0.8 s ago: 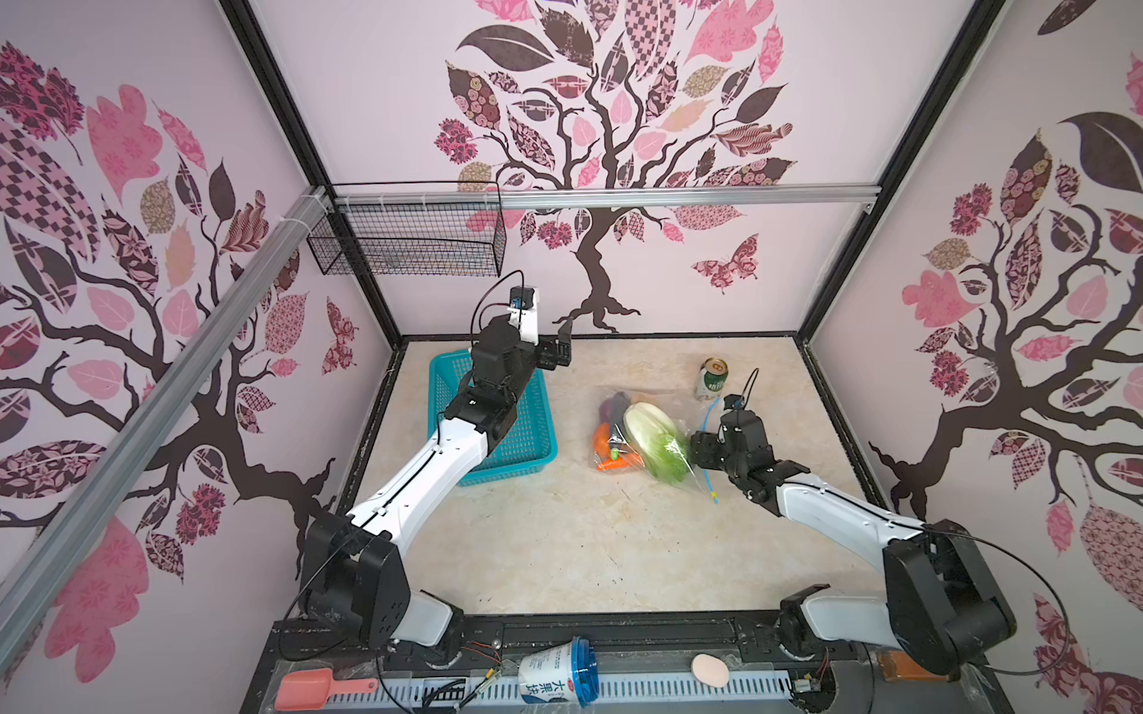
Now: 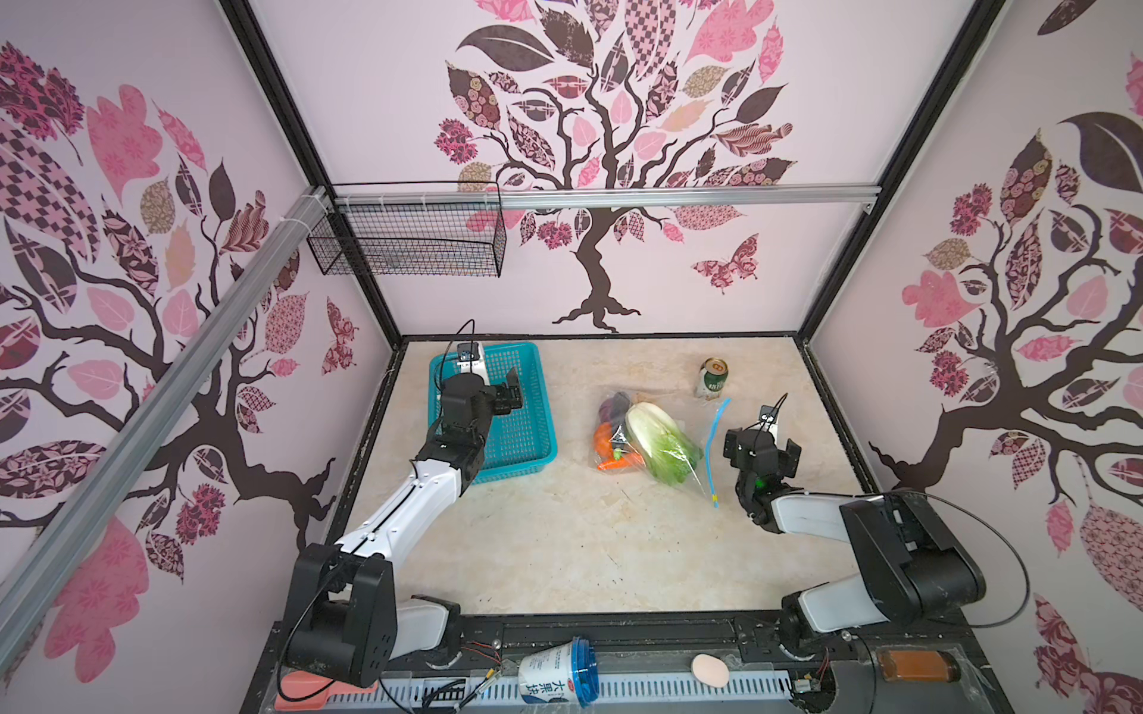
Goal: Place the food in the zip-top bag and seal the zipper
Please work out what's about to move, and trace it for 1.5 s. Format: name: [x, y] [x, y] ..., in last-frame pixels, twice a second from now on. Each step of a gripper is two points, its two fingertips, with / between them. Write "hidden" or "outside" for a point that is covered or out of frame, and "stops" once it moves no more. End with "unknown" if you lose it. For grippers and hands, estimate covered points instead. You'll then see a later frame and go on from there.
robot's left gripper: [468, 374]/[514, 370] [465, 399]/[510, 400] [441, 402]/[486, 402] [449, 420]/[492, 420]

